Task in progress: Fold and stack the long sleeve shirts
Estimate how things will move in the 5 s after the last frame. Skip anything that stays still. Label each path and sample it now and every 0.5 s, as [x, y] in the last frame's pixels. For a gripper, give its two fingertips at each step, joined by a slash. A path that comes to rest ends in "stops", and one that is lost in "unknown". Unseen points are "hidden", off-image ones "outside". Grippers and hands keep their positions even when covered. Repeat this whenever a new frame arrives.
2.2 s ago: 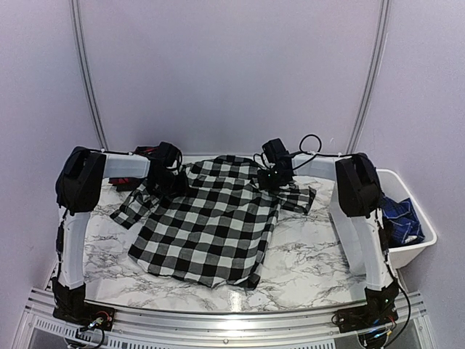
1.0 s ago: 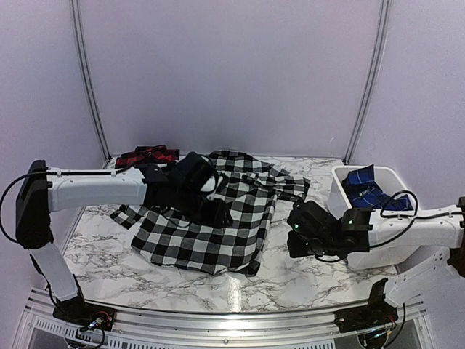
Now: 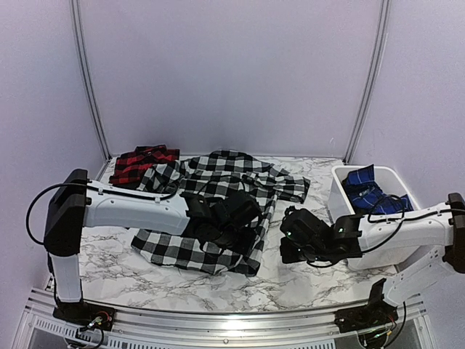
black and white checked shirt: [210, 211] [209, 211] [209, 211] [209, 211] [210, 212] [211, 212] [212, 213] [214, 216] [216, 219] stops
robot's left gripper: [247, 243]/[247, 243] [238, 234]/[238, 234] [245, 237]/[245, 237] [246, 238]/[247, 238] [235, 240]/[244, 240] [221, 249]/[229, 249] [219, 250]/[226, 250] [216, 253]/[223, 252] [218, 266]/[226, 266] [213, 269]/[221, 270] [220, 258]/[228, 259]
robot's right gripper: [281, 249]/[288, 248] [252, 253]/[265, 249] [241, 251]/[256, 247] [248, 247]/[251, 247] [272, 260]/[274, 260] [275, 266]/[288, 263] [246, 232]/[256, 232] [267, 266]/[277, 267] [275, 283]/[282, 283] [266, 232]/[275, 233] [276, 251]/[284, 253]

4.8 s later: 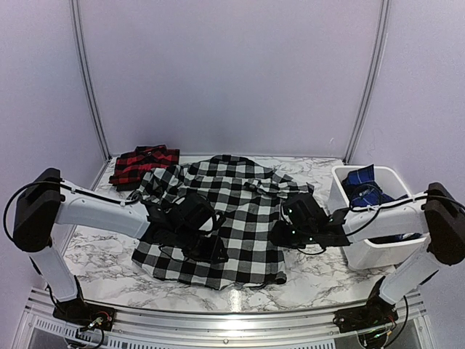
robot's left gripper: [220, 259]/[228, 260] [220, 255]/[228, 255] [214, 247]/[222, 248] [211, 235]/[219, 235] [210, 234]/[218, 234] [206, 226]/[214, 225] [204, 224]/[211, 223] [203, 223]/[211, 222] [199, 213]/[208, 209] [211, 192]/[220, 178] [216, 206]/[226, 188]
robot's right gripper: [267, 237]/[275, 238] [283, 252]/[292, 254] [259, 259]/[266, 259] [272, 278]/[279, 279] [267, 195]/[280, 197] [245, 182]/[256, 179] [246, 193]/[257, 190] [256, 193]/[260, 191] [260, 171]/[260, 171] [239, 187]/[239, 187] [233, 194]/[233, 194]

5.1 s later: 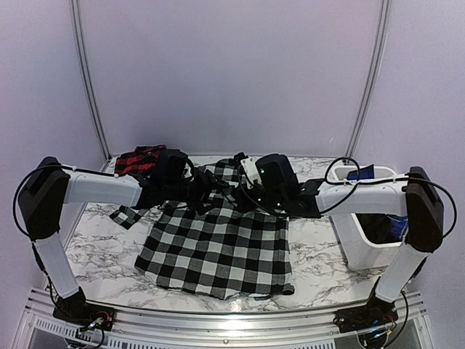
black and white checked shirt: [217, 228] [217, 228] [217, 228] [217, 228] [217, 227] [216, 226] [214, 224] [210, 223] [206, 225] [202, 225] [200, 225]
robot's left gripper: [218, 204]/[228, 186] [220, 203]/[229, 184] [223, 205]/[228, 196] [226, 199]/[226, 199] [228, 141]/[228, 141] [232, 131]/[232, 131] [232, 117]/[232, 117] [206, 108]/[206, 108] [185, 114]/[185, 114] [178, 106]/[178, 106] [177, 109]/[177, 109]
robot's right gripper: [232, 194]/[232, 194] [230, 195]/[230, 195] [229, 203]/[229, 203] [230, 209]/[240, 204] [275, 234]/[286, 233] [283, 281]/[292, 281] [287, 286]/[287, 286] [260, 280]/[260, 280] [228, 278]/[228, 278] [220, 279]/[220, 279] [215, 281]/[215, 281]

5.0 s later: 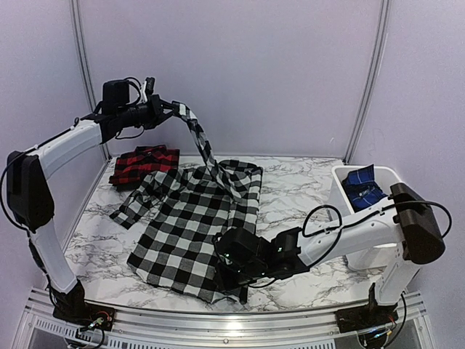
robot's left gripper: [178, 109]/[178, 109] [178, 111]/[178, 111] [179, 112]/[179, 112] [178, 135]/[178, 135] [183, 147]/[183, 147] [196, 172]/[196, 172] [197, 181]/[197, 181] [208, 198]/[208, 198] [229, 245]/[229, 245] [234, 257]/[234, 257] [233, 257]/[242, 262]
robot's right gripper: [214, 281]/[215, 281] [231, 228]/[243, 229] [240, 218]/[244, 219] [225, 241]/[228, 241] [231, 215]/[234, 216] [247, 228]/[250, 229] [236, 253]/[239, 253] [243, 278]/[246, 278] [264, 241]/[267, 242] [266, 242]/[270, 242] [263, 246]/[267, 246]

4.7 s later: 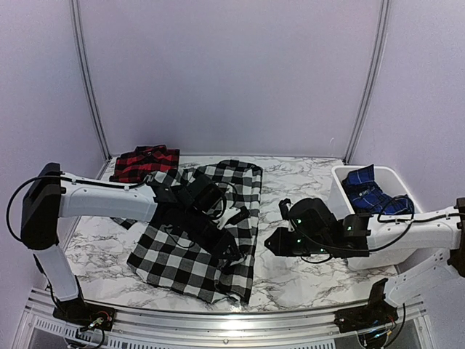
black and white checked shirt: [201, 230] [201, 230] [201, 230] [201, 230] [201, 230] [201, 230] [201, 230] [201, 230] [201, 230] [205, 231] [216, 236]
robot's left gripper: [235, 257]/[240, 259] [233, 255]/[240, 258] [220, 203]/[225, 201] [224, 203]/[227, 202] [224, 202]/[228, 201] [225, 193]/[228, 192] [199, 191]/[204, 190] [142, 222]/[149, 220] [126, 249]/[138, 246] [138, 258]/[140, 257] [164, 284]/[164, 284]
robot's right gripper: [266, 243]/[269, 243] [257, 244]/[261, 244] [239, 186]/[242, 187] [242, 180]/[244, 181] [247, 158]/[248, 159] [249, 170]/[250, 172] [244, 154]/[249, 158] [237, 211]/[244, 213] [224, 251]/[232, 250] [233, 268]/[241, 267] [265, 269]/[274, 268]

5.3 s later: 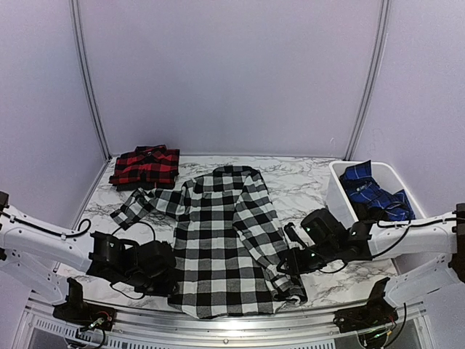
robot's left gripper: [168, 288]/[178, 288] [139, 227]/[150, 222] [108, 213]/[116, 207] [110, 212]/[116, 207] [113, 212]/[115, 211] [115, 188]/[115, 188] [124, 149]/[125, 149] [114, 201]/[125, 194] [115, 212]/[124, 206] [119, 208]/[119, 208] [121, 169]/[121, 169]
robot's right gripper: [277, 269]/[286, 268] [273, 247]/[282, 246] [272, 239]/[282, 238] [273, 235]/[282, 235] [271, 234]/[281, 233] [276, 223]/[286, 223] [280, 205]/[291, 205] [280, 207]/[291, 207] stops

